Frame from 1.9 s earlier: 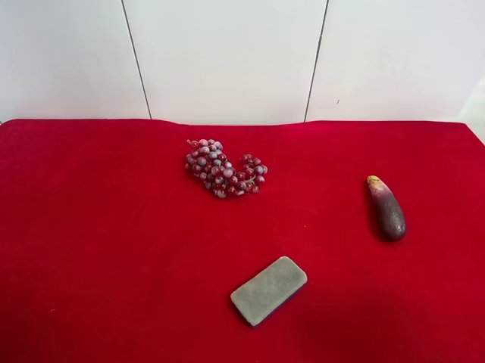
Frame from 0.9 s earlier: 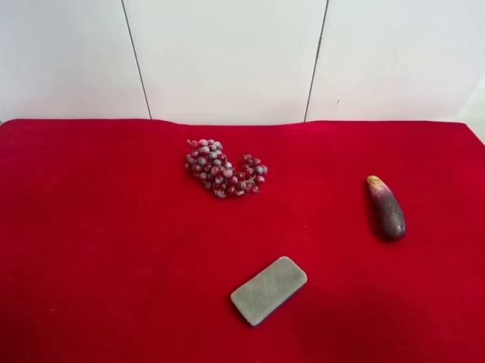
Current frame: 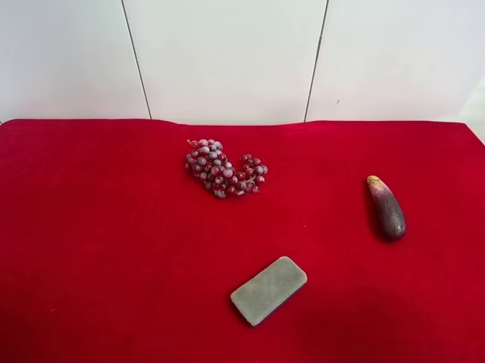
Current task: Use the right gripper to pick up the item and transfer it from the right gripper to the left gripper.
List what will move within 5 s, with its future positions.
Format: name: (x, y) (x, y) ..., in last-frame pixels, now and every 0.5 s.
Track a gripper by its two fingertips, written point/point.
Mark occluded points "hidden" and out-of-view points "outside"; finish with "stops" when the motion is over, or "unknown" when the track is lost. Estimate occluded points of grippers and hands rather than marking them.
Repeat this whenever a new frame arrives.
right gripper: outside outside outside (448, 261)/(483, 284) (434, 257)/(483, 275) (413, 251)/(483, 262) (427, 227)/(483, 233) (406, 218)/(482, 223) (388, 217)/(456, 221) (370, 217)/(430, 220) (365, 220)/(419, 224)

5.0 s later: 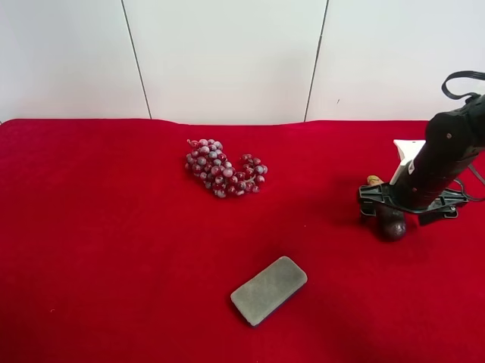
purple eggplant: (387, 209) (388, 209) (372, 195) (356, 182) (330, 164) (275, 133) (235, 113) (223, 117) (209, 121) (206, 119) (204, 117)
right gripper: (364, 220)/(421, 224) (376, 220)/(406, 220) (361, 209)/(389, 208) (345, 198)/(372, 196) (321, 183)/(346, 180) (271, 157)/(291, 150) (234, 140)/(250, 131) (223, 144)/(240, 135) (212, 149)/(228, 139) (208, 148)/(224, 137) (204, 146)/(221, 135)

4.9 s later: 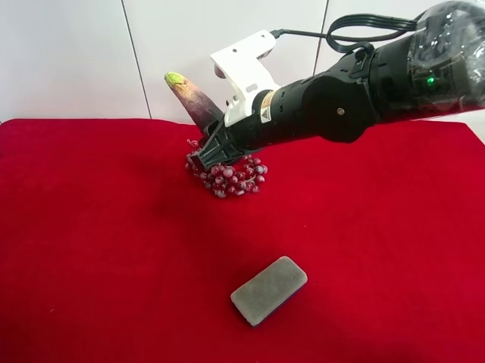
purple eggplant: (204, 117) (202, 115) (202, 115) (195, 106) (181, 99) (160, 97) (151, 97) (148, 97) (150, 97) (149, 96) (145, 95)
left gripper: outside (83, 135)/(62, 125) (162, 109)/(147, 101) (163, 98)/(147, 90) (163, 89)/(148, 82) (164, 84)/(149, 77) (174, 81)/(157, 73) (174, 75)/(158, 68) (167, 70)/(153, 62) (166, 69)/(152, 61) (163, 67)/(150, 59)
right gripper: (205, 146)/(221, 135) (202, 144)/(219, 134) (202, 144)/(219, 134) (193, 136)/(210, 126) (177, 131)/(195, 121) (155, 133)/(174, 123) (146, 135)/(165, 125) (141, 137)/(161, 126) (141, 137)/(161, 126) (134, 137)/(163, 125) (117, 139)/(167, 124)

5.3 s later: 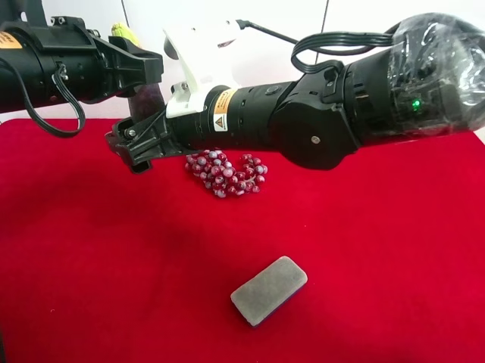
purple eggplant: (143, 94) (143, 94) (144, 94) (144, 94) (145, 98) (145, 99) (146, 100) (146, 101) (125, 133) (95, 180) (86, 212)
left gripper: (161, 66)/(149, 58) (161, 66)/(149, 58) (161, 66)/(149, 58) (162, 67)/(149, 59) (163, 70)/(150, 62) (164, 72)/(150, 64) (164, 73)/(150, 64) (164, 74)/(151, 66) (145, 105)/(128, 97) (120, 151)/(96, 144) (114, 184)/(89, 177)
right gripper: (108, 140)/(170, 123) (108, 140)/(170, 123) (113, 145)/(173, 128) (117, 157)/(178, 137) (129, 155)/(188, 137) (167, 142)/(226, 127) (258, 182)/(312, 145) (366, 254)/(409, 182) outside outside outside

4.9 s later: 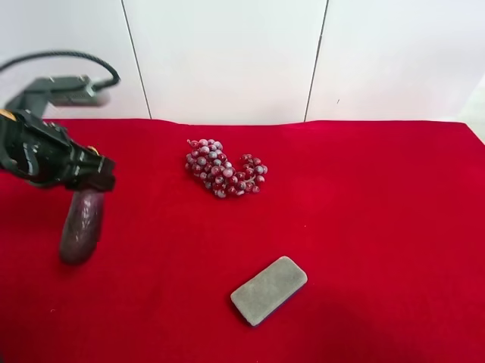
purple eggplant: (83, 210) (98, 218) (112, 212) (113, 217) (114, 221) (120, 223) (124, 224) (115, 226) (105, 229) stops
left gripper: (112, 182)/(87, 175) (123, 193)/(99, 187) (136, 188)/(111, 183) (137, 193)/(112, 188) (138, 198)/(113, 192) (142, 200)/(111, 195) (152, 200)/(105, 197) (157, 198)/(102, 195) (143, 182)/(84, 179) (114, 152)/(46, 150) (53, 118)/(4, 117)

